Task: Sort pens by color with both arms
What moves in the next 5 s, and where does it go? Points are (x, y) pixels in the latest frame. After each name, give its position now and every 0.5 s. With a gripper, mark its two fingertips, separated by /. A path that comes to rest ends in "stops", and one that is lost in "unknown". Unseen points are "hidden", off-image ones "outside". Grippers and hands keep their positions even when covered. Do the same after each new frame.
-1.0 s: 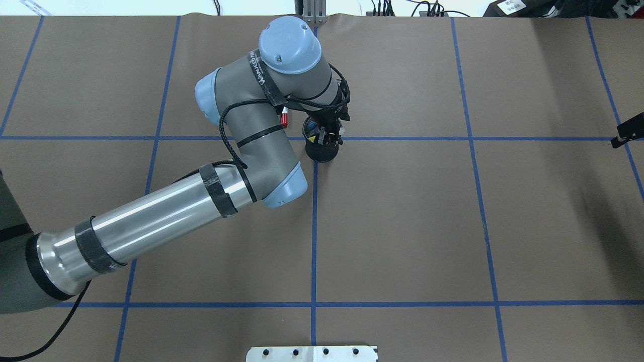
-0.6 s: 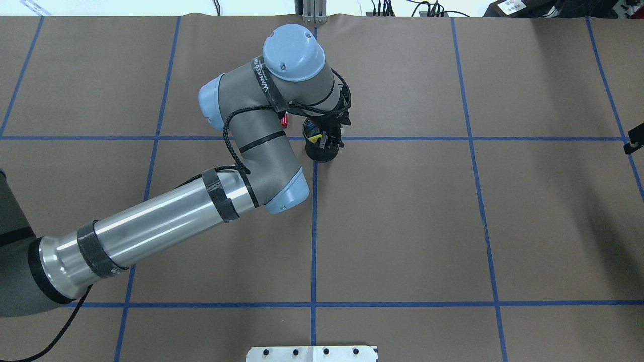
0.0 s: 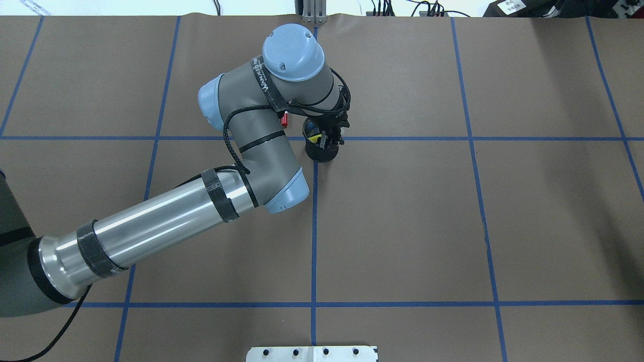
yellow marker: (317, 140) (317, 140) (319, 135) (325, 125) (336, 114) hidden hidden hidden (256, 67) (253, 85) (252, 97)
robot's left gripper: (340, 142)/(345, 125) (341, 139)/(344, 127) (342, 133)/(344, 127) (350, 120)/(352, 114) (366, 113)/(369, 106) (352, 86)/(356, 79) (293, 72)/(299, 67) (270, 74)/(277, 71) (260, 88)/(266, 86) (252, 107)/(258, 106) (246, 108)/(269, 104)

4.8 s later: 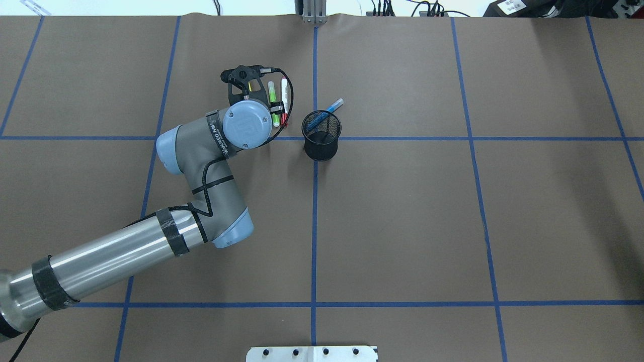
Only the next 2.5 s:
robot's left gripper: (250, 109)/(262, 107) (238, 97)/(274, 93) (171, 60)/(213, 61) (46, 4)/(95, 12) outside outside

